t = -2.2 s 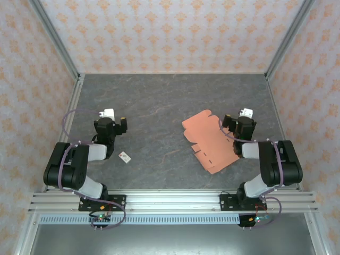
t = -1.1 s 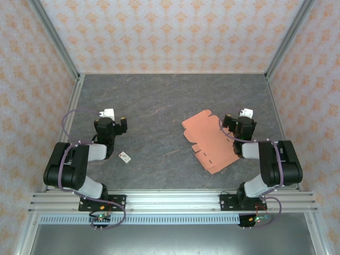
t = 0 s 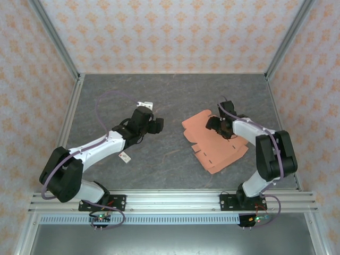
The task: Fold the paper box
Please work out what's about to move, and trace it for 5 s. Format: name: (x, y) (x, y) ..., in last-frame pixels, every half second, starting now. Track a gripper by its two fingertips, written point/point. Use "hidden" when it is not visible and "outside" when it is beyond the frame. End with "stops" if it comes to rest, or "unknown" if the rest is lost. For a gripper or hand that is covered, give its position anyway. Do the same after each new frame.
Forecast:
salmon-pink paper box blank: (214, 141) (203, 134) (188, 126) (188, 126) (189, 126) (189, 126) (188, 126) (187, 125) (186, 119) (184, 113) (181, 110)
robot's left gripper: (145, 118)/(160, 120) (137, 120)/(153, 121) (134, 130)/(150, 131) (139, 132)/(154, 133) (139, 132)/(154, 132) (147, 125)/(157, 124) (154, 129)/(158, 129) (154, 129)/(156, 129) (154, 129)/(155, 129) (143, 117)/(153, 116) (131, 99)/(145, 100)
robot's right gripper: (210, 126)/(223, 132) (196, 120)/(207, 124) (181, 114)/(192, 115) (214, 122)/(223, 126) (213, 122)/(217, 124) (211, 121)/(214, 123) (211, 122)/(214, 123) (210, 121)/(213, 123) (209, 121)/(209, 121) (208, 108)/(208, 108) (198, 91)/(198, 91)

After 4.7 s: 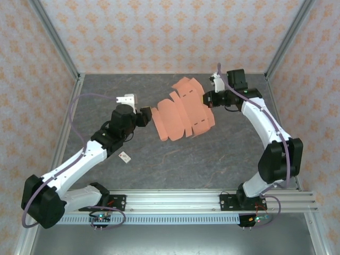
salmon-pink paper box blank: (183, 110) (179, 110) (175, 110) (176, 115) (177, 118) (177, 121) (176, 122) (178, 118) (177, 123) stops
robot's left gripper: (136, 109)/(148, 108) (126, 95)/(141, 97) (133, 92)/(148, 100) (150, 88)/(161, 100) (158, 95)/(160, 97) (157, 103)/(157, 104) (157, 106)/(157, 106) (151, 104)/(158, 113) (152, 99)/(159, 110) (160, 109)/(160, 110) (160, 108)/(160, 108)
robot's right gripper: (202, 100)/(202, 100) (195, 90)/(195, 90) (189, 96)/(189, 96) (188, 99)/(188, 99) (189, 100)/(189, 100) (188, 102)/(188, 101) (187, 102)/(187, 102) (188, 102)/(188, 102) (189, 106)/(189, 106) (190, 104)/(190, 104) (188, 100)/(188, 100)

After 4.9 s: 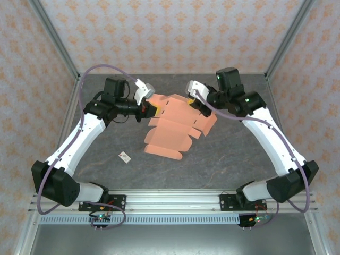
salmon-pink paper box blank: (177, 123) (176, 122) (174, 121) (173, 121) (178, 113) (183, 109) (182, 110) (180, 110) (176, 111) (173, 112) (174, 110)
robot's left gripper: (160, 108)/(160, 109) (158, 106)/(158, 106) (158, 103)/(158, 104) (159, 102)/(159, 102) (155, 100)/(158, 101) (132, 103)/(143, 107) (135, 104)/(147, 113) (146, 96)/(155, 114) (156, 99)/(159, 110) (159, 101)/(159, 103) (158, 103)/(160, 107)
robot's right gripper: (189, 101)/(189, 101) (184, 97)/(184, 97) (183, 95)/(183, 95) (184, 94)/(184, 94) (188, 93)/(188, 93) (188, 107)/(188, 107) (192, 94)/(192, 94) (193, 97)/(193, 97) stops

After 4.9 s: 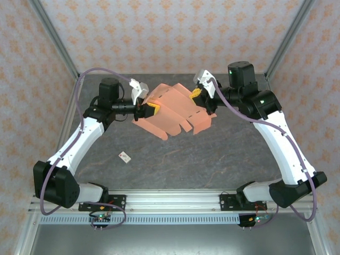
salmon-pink paper box blank: (174, 110) (171, 110) (168, 109) (164, 109) (167, 118) (169, 128) (172, 135) (174, 133) (176, 131) stops
robot's left gripper: (158, 103)/(160, 107) (159, 101)/(159, 102) (158, 97)/(158, 98) (156, 95)/(156, 95) (157, 106)/(157, 106) (162, 127)/(163, 127) (154, 130)/(162, 129) (147, 125)/(157, 126) (168, 135)/(172, 135) (174, 133)/(177, 133) (174, 133)/(176, 132)
robot's right gripper: (190, 97)/(190, 97) (191, 96)/(191, 95) (187, 94)/(187, 94) (181, 98)/(181, 98) (183, 93)/(184, 93) (184, 111)/(184, 111) stops

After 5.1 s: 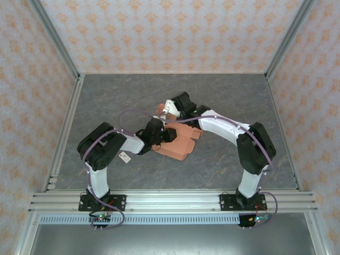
salmon-pink paper box blank: (178, 132) (177, 128) (176, 124) stops
robot's left gripper: (174, 133)/(176, 133) (170, 132)/(175, 132) (149, 127)/(156, 125) (142, 124)/(149, 122) (149, 126)/(156, 126) (150, 124)/(158, 125) (152, 120)/(158, 121) (153, 120)/(159, 122) (158, 115)/(165, 118) (156, 110)/(163, 112) (159, 113)/(163, 114)

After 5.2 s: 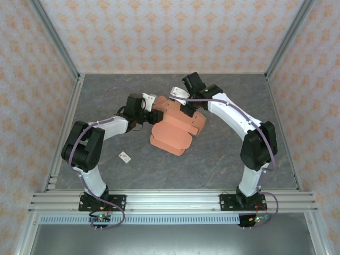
robot's left gripper: (160, 113)/(164, 115) (167, 118)/(170, 119) (166, 117)/(170, 118) (167, 118)/(171, 119) (163, 118)/(168, 120) (156, 111)/(162, 113) (160, 99)/(166, 101) (164, 100)/(169, 102) (168, 103)/(172, 104) (171, 104)/(175, 105) (164, 105)/(170, 107)

